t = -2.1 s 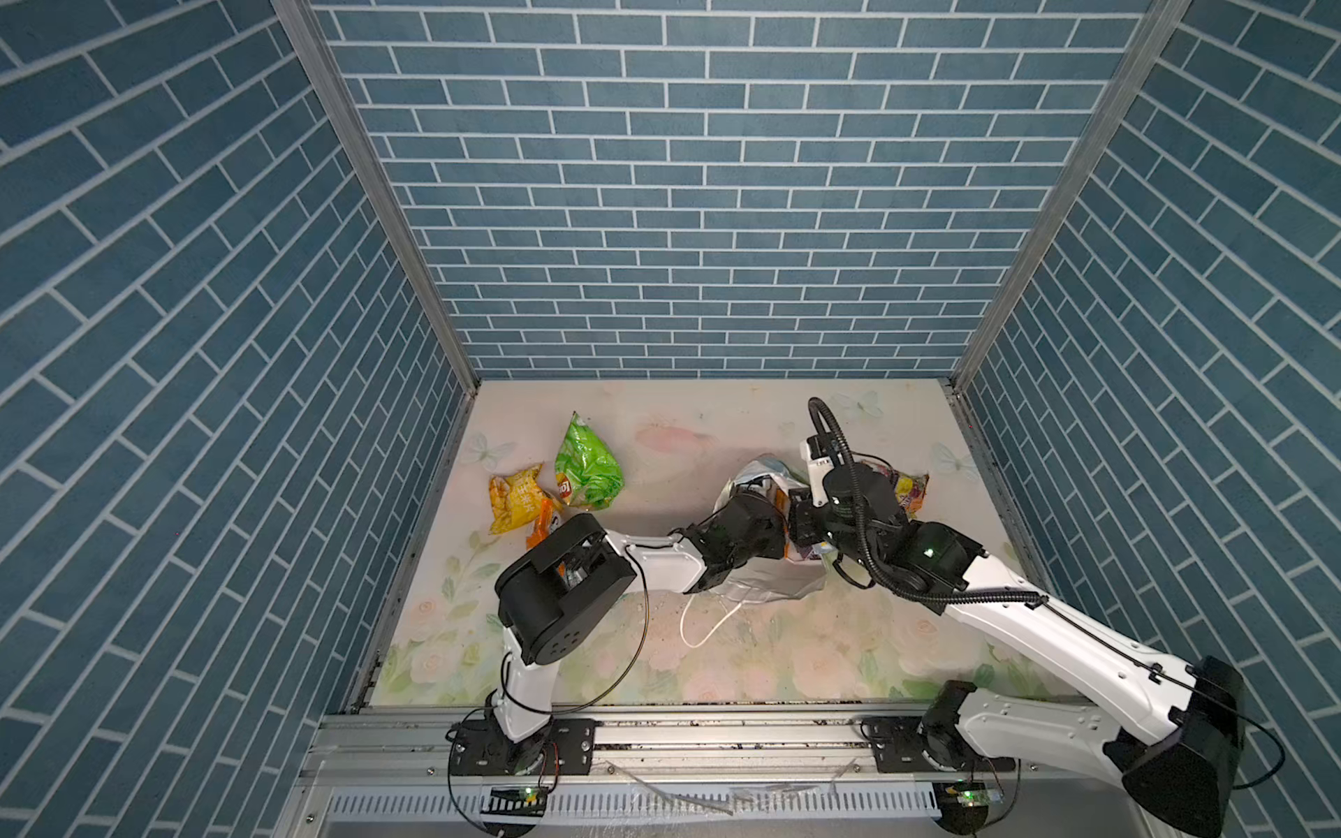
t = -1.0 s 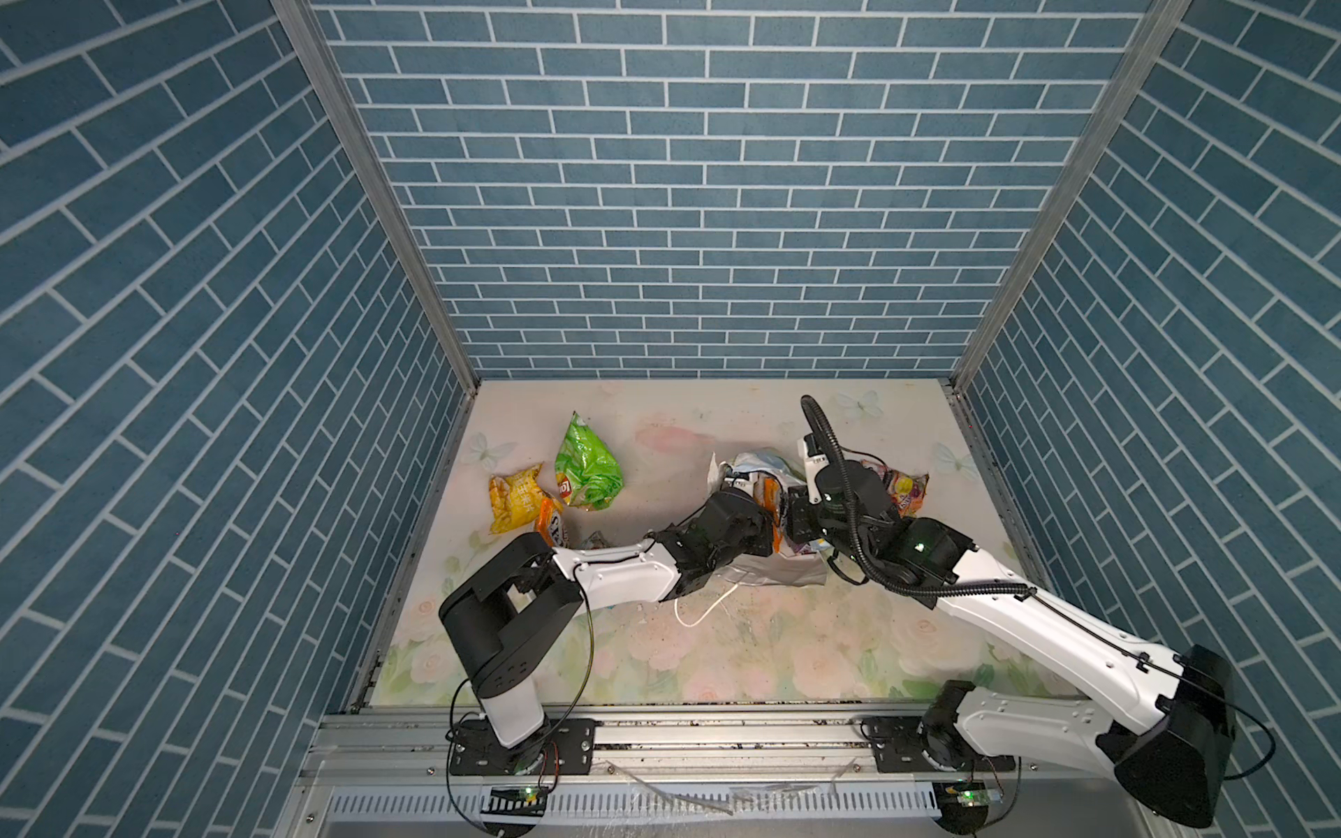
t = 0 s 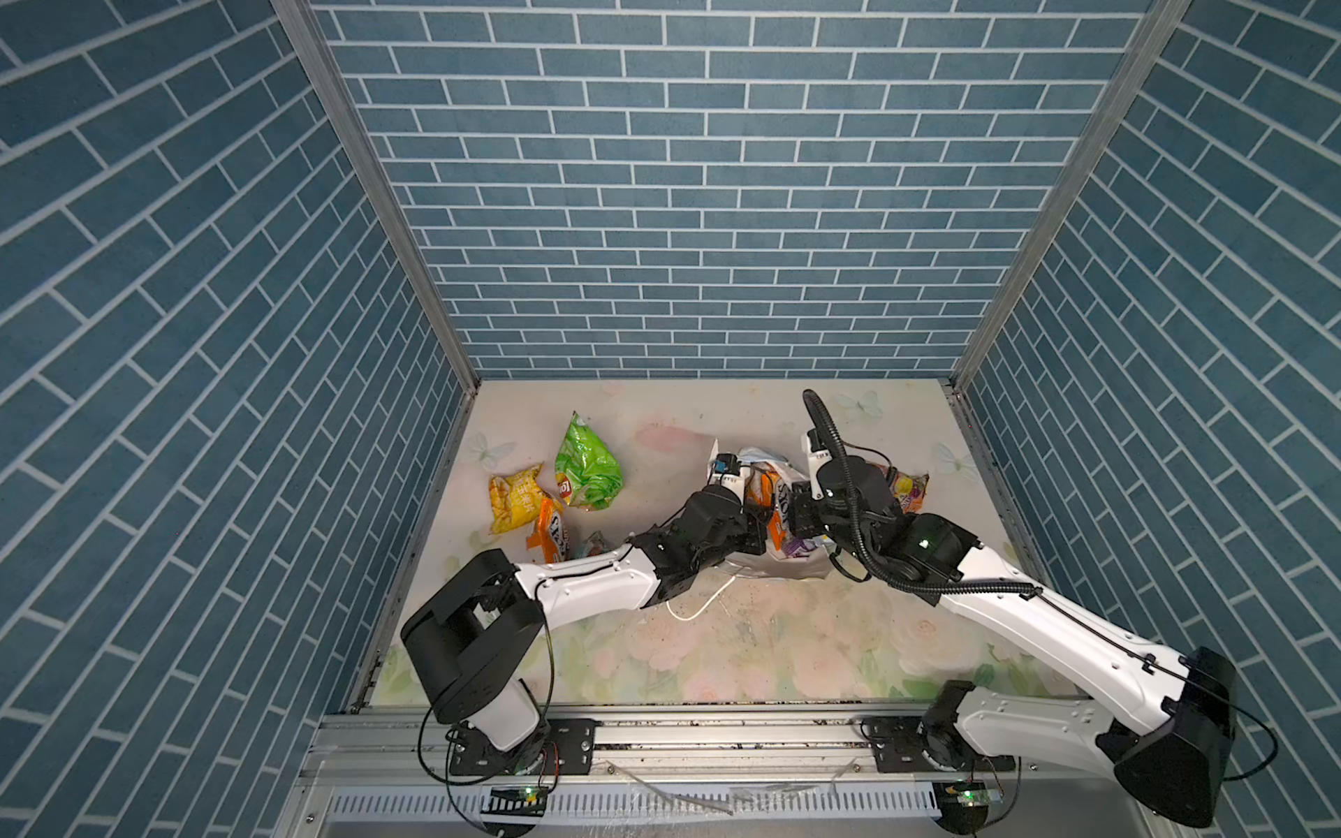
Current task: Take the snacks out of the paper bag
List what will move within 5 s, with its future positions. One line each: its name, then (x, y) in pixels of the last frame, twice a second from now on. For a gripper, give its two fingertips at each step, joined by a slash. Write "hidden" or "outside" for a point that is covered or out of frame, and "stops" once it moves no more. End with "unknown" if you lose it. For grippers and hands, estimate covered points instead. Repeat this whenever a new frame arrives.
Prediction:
orange Fox's candy packet: (771, 507) (773, 505) (775, 503) (775, 503) (774, 501) (772, 499) (768, 495) (763, 489) (753, 479) (746, 476) (737, 476)
left gripper: (767, 509)/(771, 522) (769, 506)/(773, 516) (770, 504)/(775, 511) (771, 501)/(775, 508) (769, 499)/(774, 505) (767, 497)/(772, 503) (764, 494)/(768, 500) (759, 491)/(763, 497) (751, 483)/(755, 489) (744, 480)/(748, 486) (735, 482)/(739, 488)

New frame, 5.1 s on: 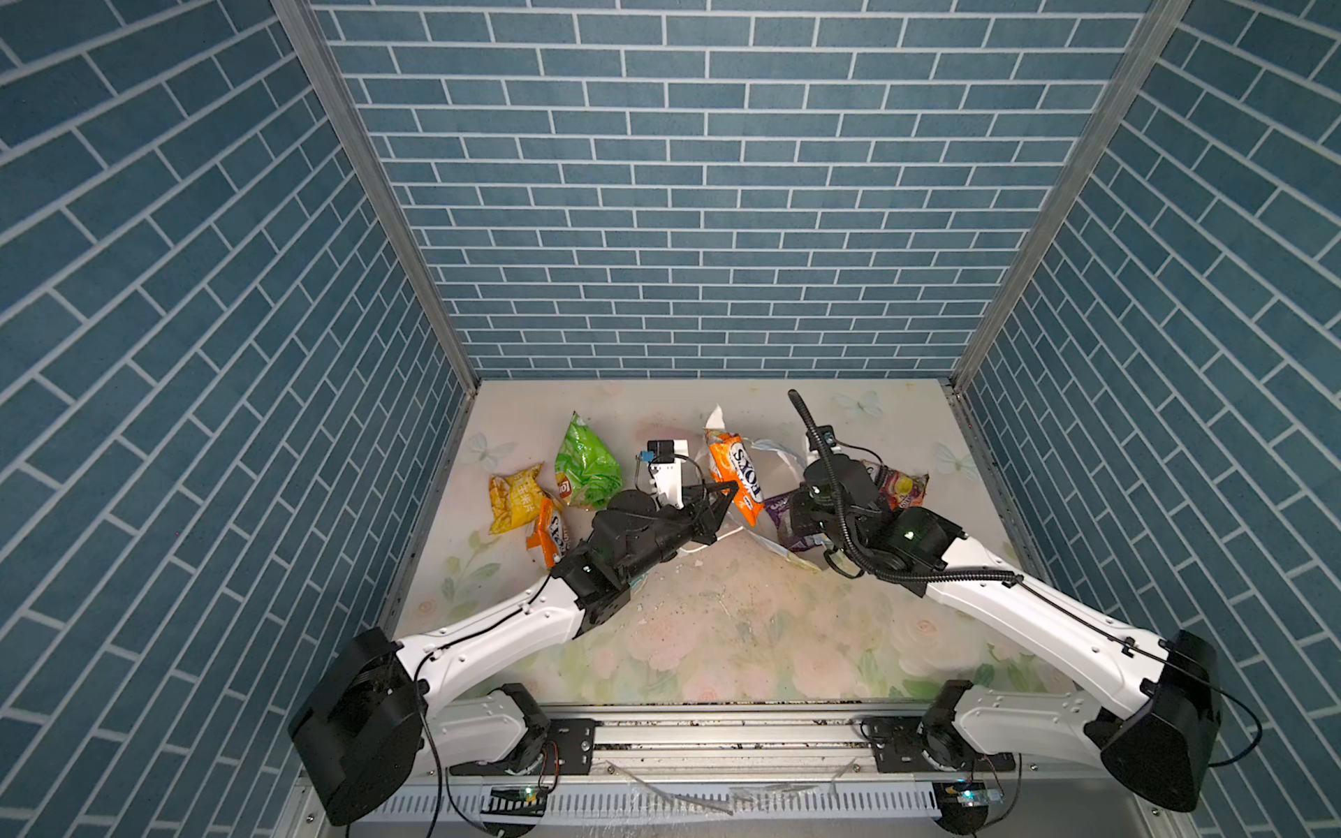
orange Fox's candy packet: (735, 476) (730, 472) (718, 467) (692, 458) (639, 465) (564, 489) (501, 512) (489, 530) (508, 564) (513, 574) (515, 578)
left gripper: (733, 482)/(738, 488) (728, 478)/(732, 485) (716, 474)/(720, 481) (692, 468)/(696, 474) (643, 476)/(648, 482) (574, 502)/(581, 507) (518, 526)/(526, 530) (512, 534)/(526, 543) (525, 528)/(552, 555) (542, 507)/(565, 536) (584, 491)/(591, 525)

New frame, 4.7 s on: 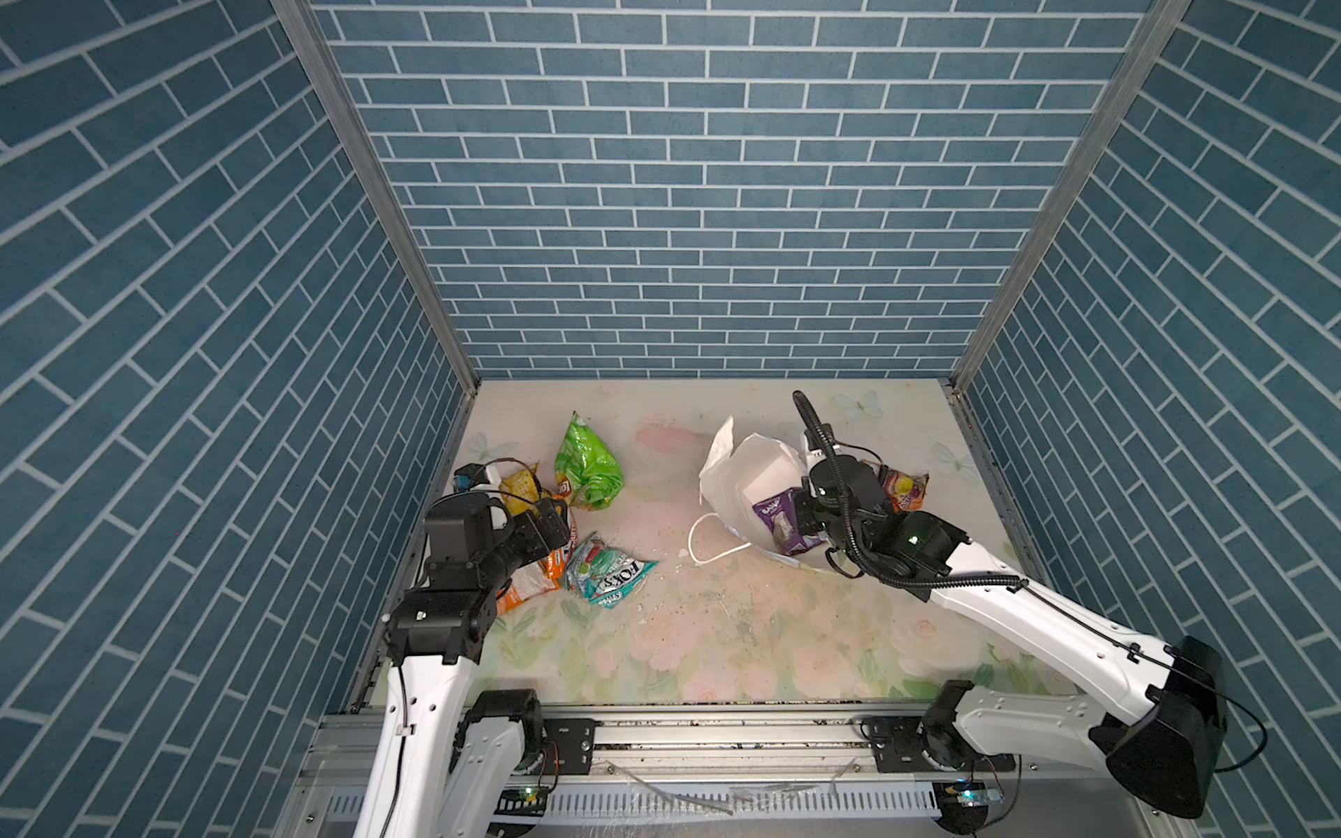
left gripper: (549, 499)/(570, 528) (607, 486)/(605, 523) (681, 487)/(666, 528) (749, 500)/(733, 539) (765, 500)/(749, 538) (773, 504)/(759, 541) (774, 508)/(763, 544) (772, 514)/(763, 550) (772, 518)/(764, 551) (773, 526)/(765, 557) (777, 534)/(767, 566)

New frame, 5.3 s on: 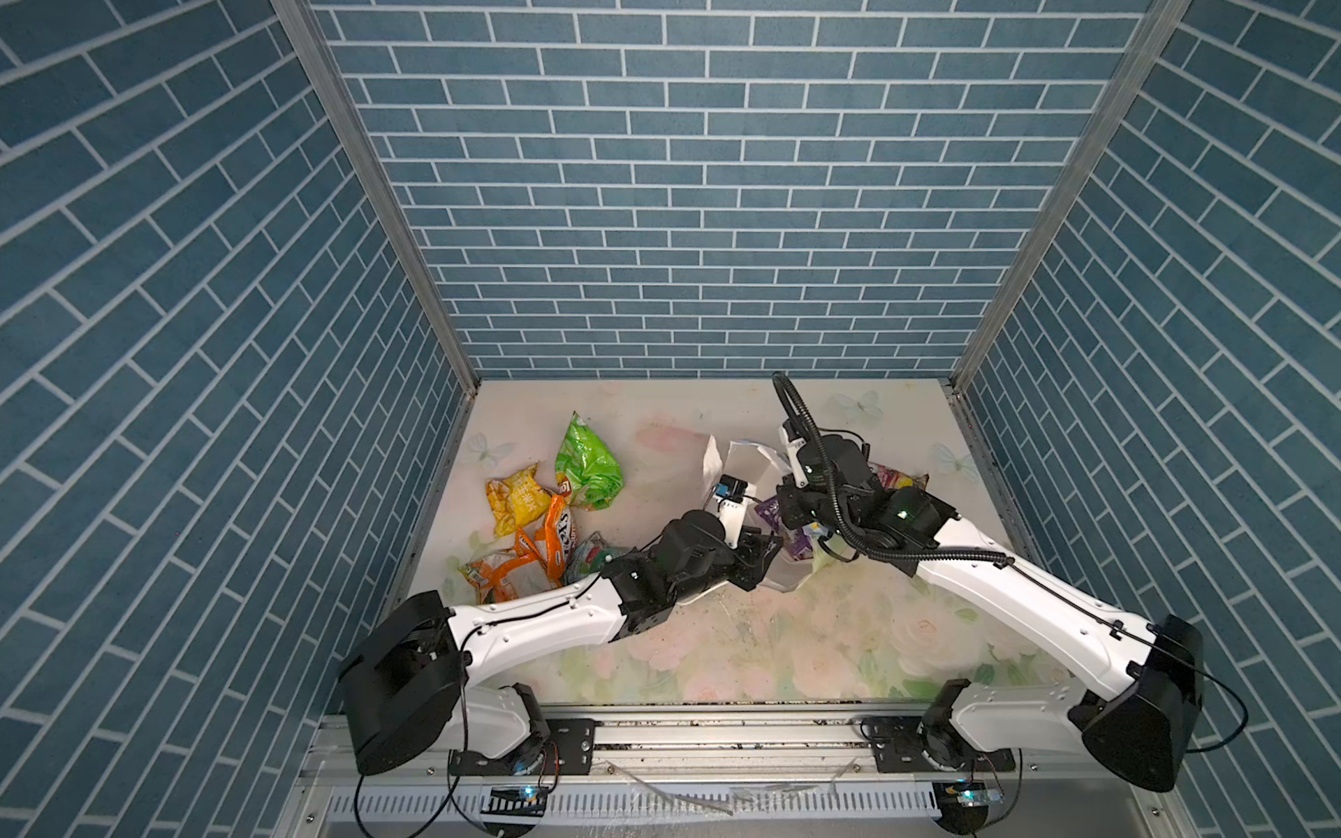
purple candy packet: (786, 528) (791, 534) (795, 538) (796, 537) (798, 535) hidden hidden (792, 520) hidden (769, 488) (760, 485)
left gripper: (782, 538)/(769, 570) (800, 546)/(787, 578) (811, 547)/(800, 578) (813, 536)/(804, 568) (813, 529)/(806, 561) (813, 525)/(810, 556) (810, 519)/(811, 548) (802, 511)/(807, 530) (795, 504)/(800, 516) (782, 499)/(786, 509) (768, 495)/(772, 506)

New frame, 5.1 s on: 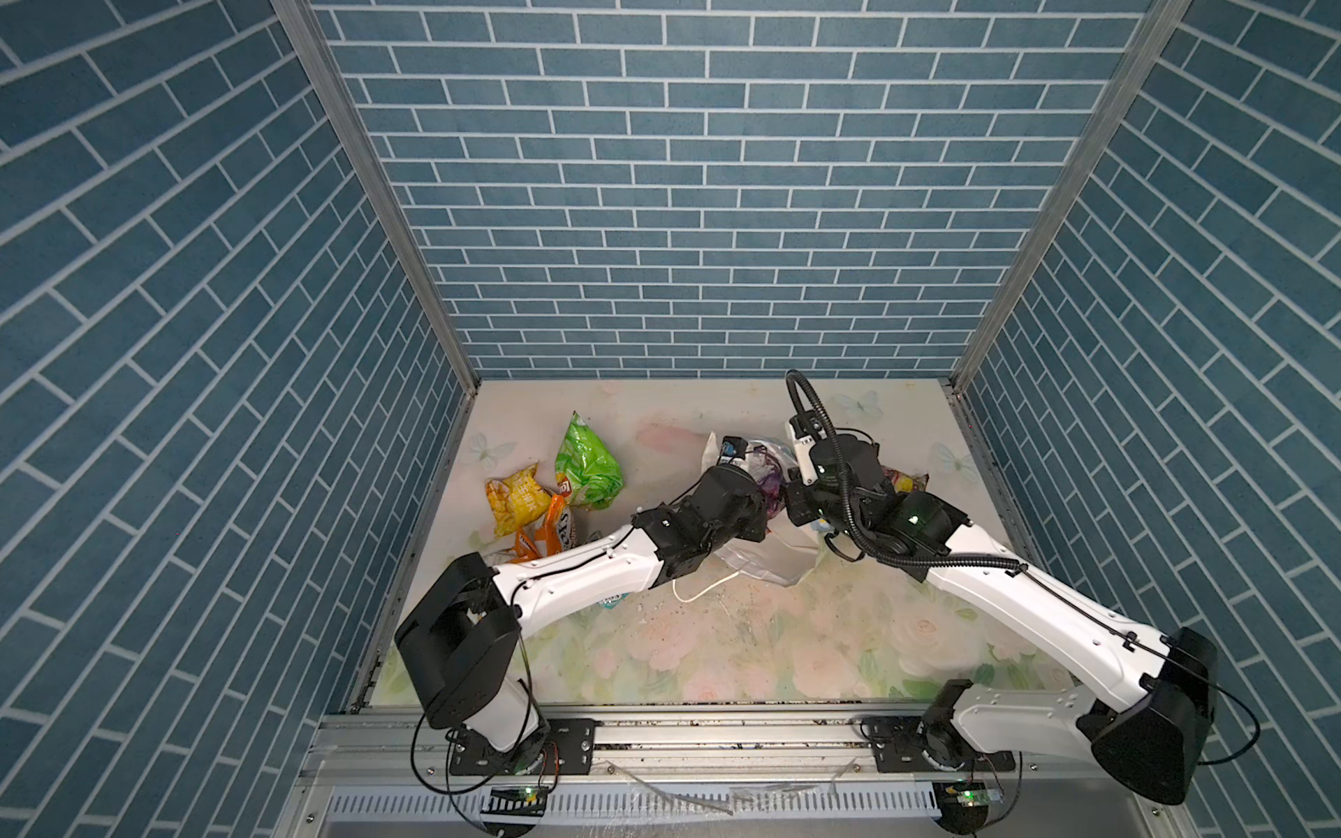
white paper bag: (767, 513) (767, 509) (769, 497) (774, 489) (777, 487) (779, 486) (775, 464) (780, 455) (792, 457) stops
purple candy packet: (758, 484) (742, 473) (695, 454) (616, 442) (594, 472) (588, 512) stops
green chip bag: (589, 463) (589, 463) (589, 463) hidden hidden (606, 446) stops
left gripper: (765, 494)/(769, 505) (744, 486)/(748, 494) (699, 468)/(703, 477) (621, 458)/(627, 467) (595, 463)/(606, 480) (585, 470)/(602, 499) (579, 480)/(596, 511) (578, 497)/(593, 526) (568, 507)/(583, 533) stops
right gripper: (788, 484)/(792, 492) (788, 482)/(792, 490) (791, 473)/(795, 481) (799, 465)/(803, 473) (803, 461)/(807, 470) (806, 459)/(810, 468) (809, 435)/(812, 443) (801, 409)/(806, 427) (846, 424)/(841, 458) (893, 467)/(896, 495) (916, 511)/(943, 520)

